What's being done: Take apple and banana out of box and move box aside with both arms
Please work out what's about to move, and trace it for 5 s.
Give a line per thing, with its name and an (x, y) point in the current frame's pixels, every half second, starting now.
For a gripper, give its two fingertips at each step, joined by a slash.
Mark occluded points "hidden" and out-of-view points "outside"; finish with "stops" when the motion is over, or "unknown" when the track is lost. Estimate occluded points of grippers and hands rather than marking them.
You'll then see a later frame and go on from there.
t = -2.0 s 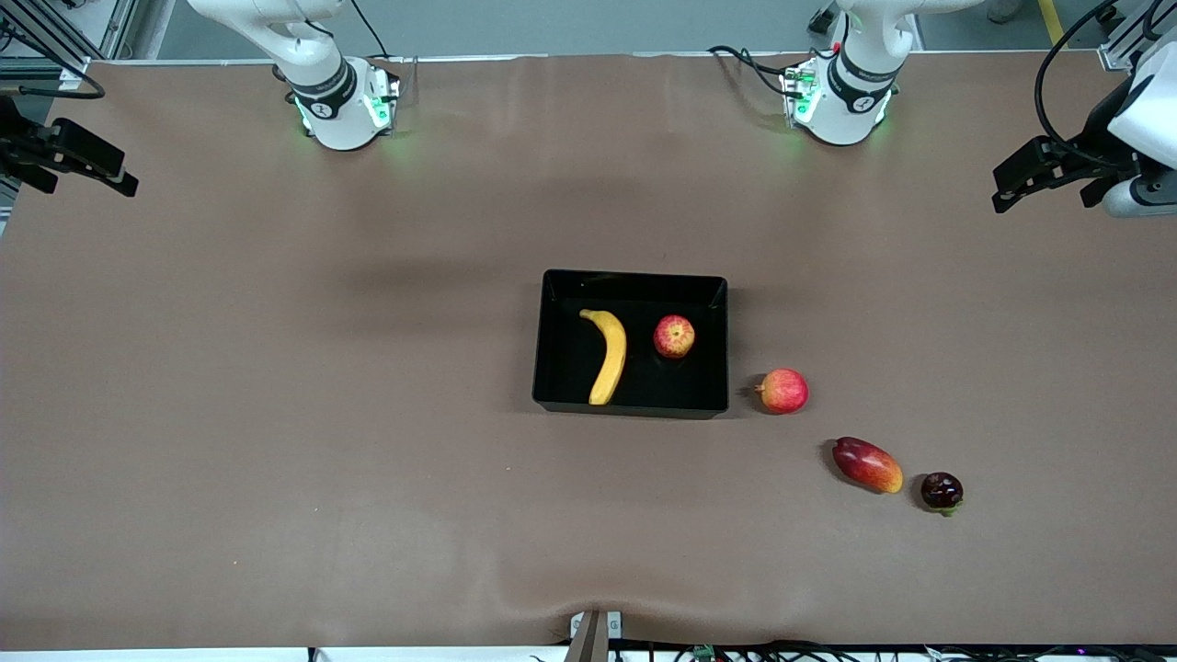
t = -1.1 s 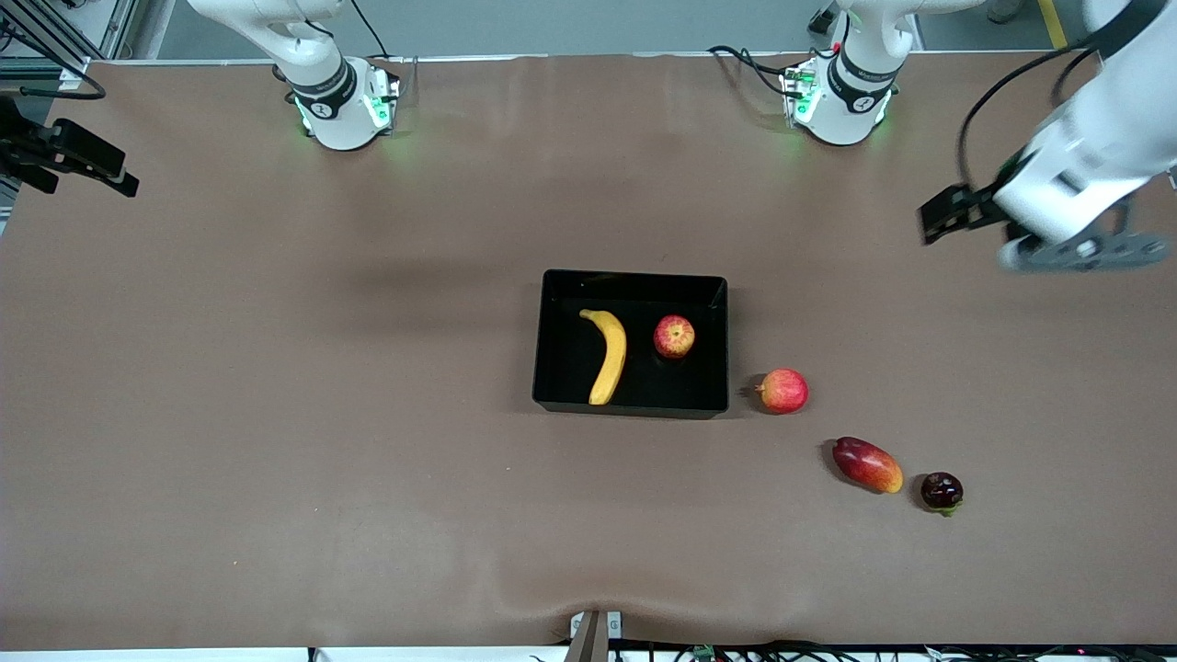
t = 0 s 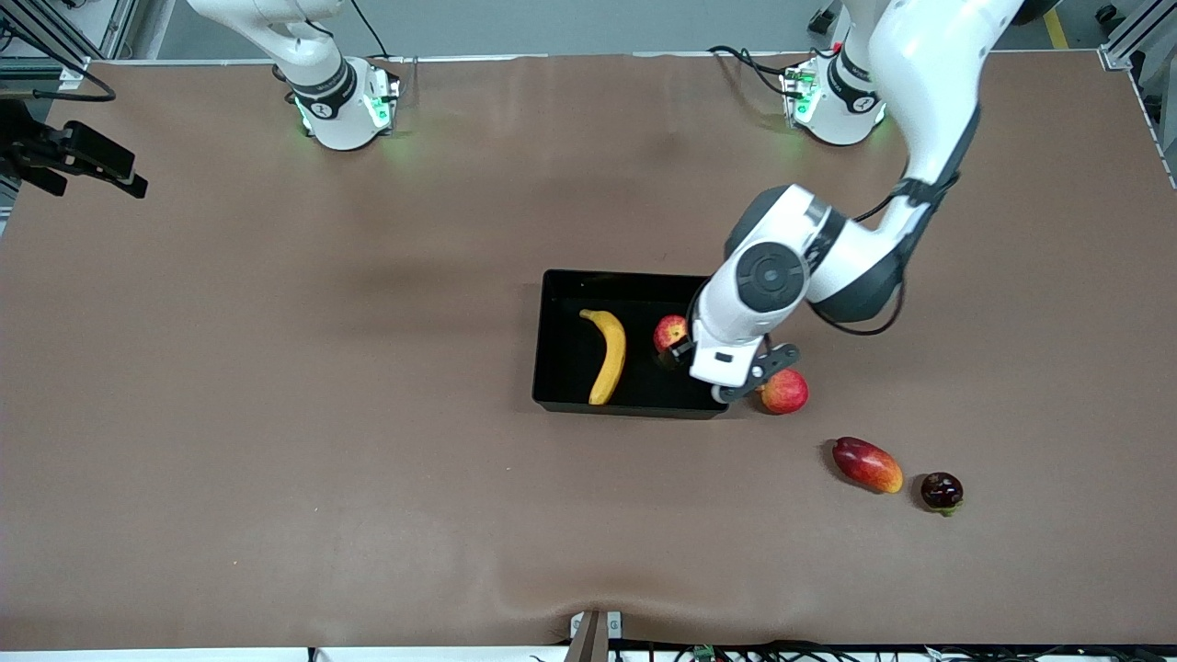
red apple: (675, 336) hidden hidden hidden hidden hidden hidden (942, 404) stops
robot's left gripper: (676, 359)/(722, 331) (657, 346)/(698, 320) (657, 346)/(696, 321) (655, 354)/(687, 333) (689, 362)/(728, 337) (846, 375)/(892, 353) (912, 392)/(954, 371) (924, 416)/(963, 399) (918, 424)/(966, 404) (832, 398)/(887, 380) (702, 362)/(755, 345)
robot's right gripper: (68, 189)/(142, 191) (94, 191)/(170, 189) (104, 193)/(179, 189) (125, 196)/(201, 190) (129, 198)/(205, 192) (129, 198)/(204, 192) (135, 193)/(210, 186) (156, 217)/(229, 210) (194, 269)/(261, 264) (236, 302)/(299, 296) (250, 314)/(312, 307)

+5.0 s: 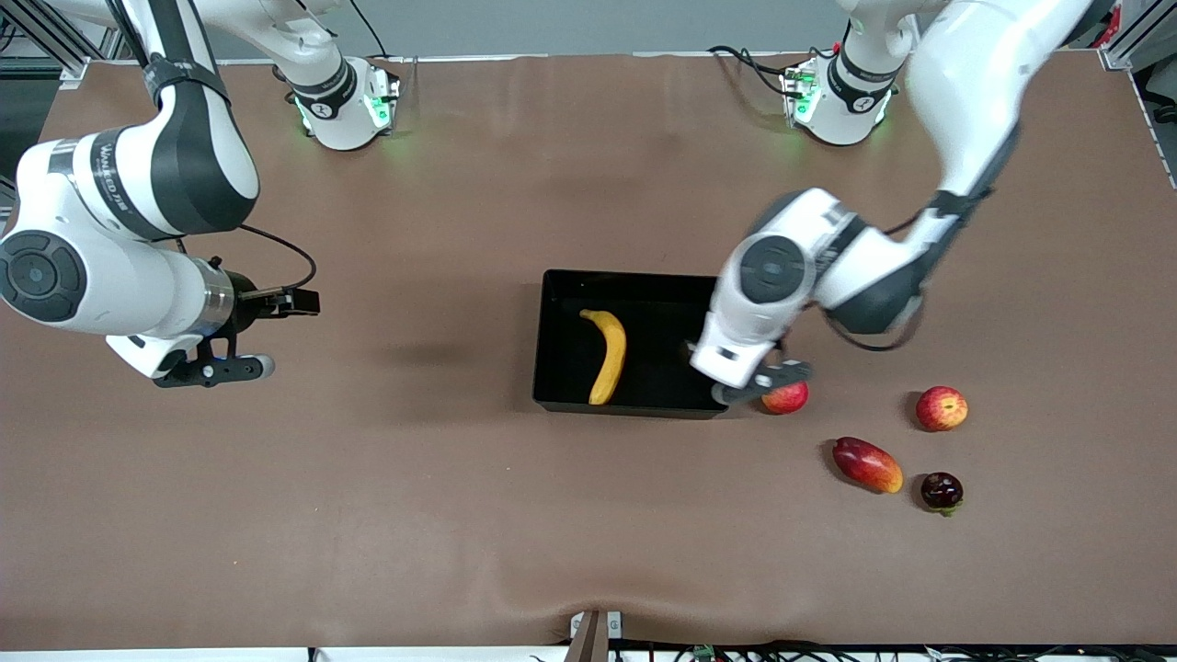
yellow banana: (607, 355) (607, 355) (607, 355) (606, 355) (616, 353) (671, 345) (726, 338) (777, 334) (807, 350) (836, 367) (853, 377)
black box: (633, 344) (633, 344) (633, 344) (633, 344) (633, 344) (633, 345) (634, 347) (631, 349) (611, 355) (591, 362) (525, 369)
robot's left gripper: (698, 361)/(751, 345) (626, 360)/(676, 349) (593, 356)/(641, 354) (589, 352)/(636, 354) (598, 354)/(617, 355) (594, 351)/(614, 352) (634, 336)/(657, 334) (805, 334)/(829, 328) (870, 352)/(889, 342) (847, 367)/(863, 356) (849, 376)/(867, 361)
robot's right gripper: (250, 314)/(312, 307) (251, 319)/(312, 313) (262, 327)/(323, 320) (277, 335)/(338, 326) (277, 336)/(338, 327) (299, 348)/(358, 340) (394, 349)/(451, 339) (490, 347)/(543, 342) (516, 355)/(554, 354) (529, 358)/(531, 358) (411, 375)/(413, 375)

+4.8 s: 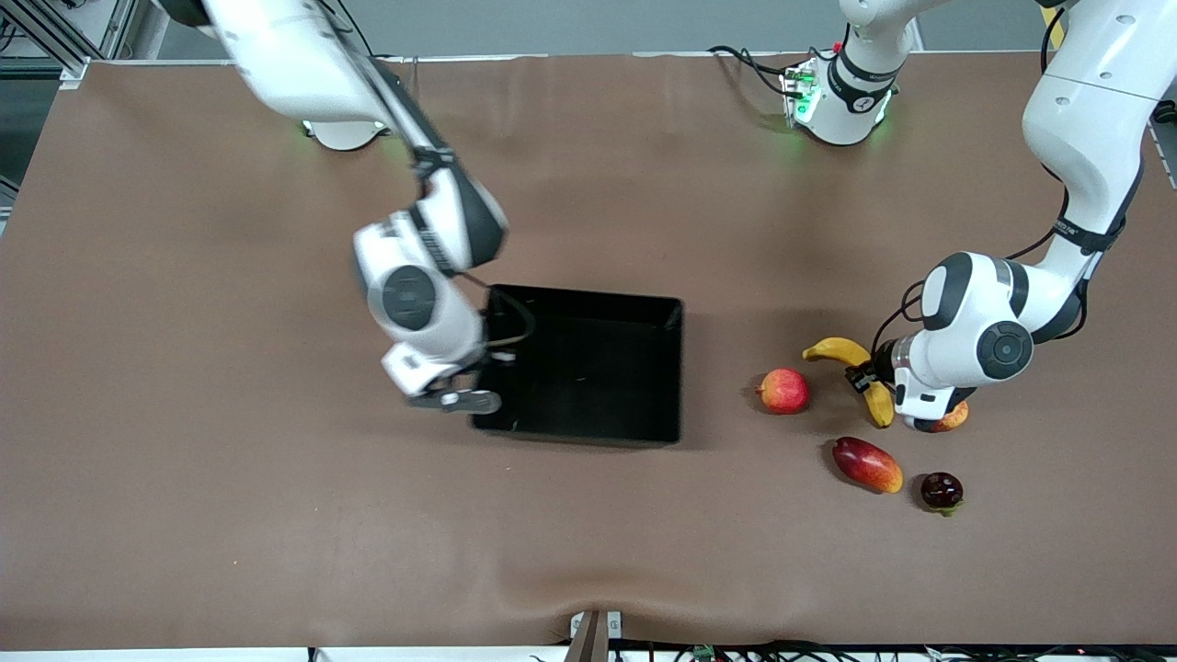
black box: (579, 366) (447, 374) (314, 382) (246, 387) stops
robot's left gripper: (851, 374)/(865, 362) (851, 386)/(884, 360) (911, 382)/(960, 350) (978, 343)/(1049, 322) (1042, 263)/(1122, 246) (1048, 205)/(1127, 193) (1008, 201)/(1086, 188) stops
robot's right gripper: (480, 368)/(482, 368) (310, 382)/(312, 383) (201, 391)/(203, 391) (154, 395)/(158, 395) (96, 403)/(139, 399) (137, 353)/(198, 345) (131, 266)/(197, 259) (96, 230)/(165, 226) (65, 241)/(138, 241) stops

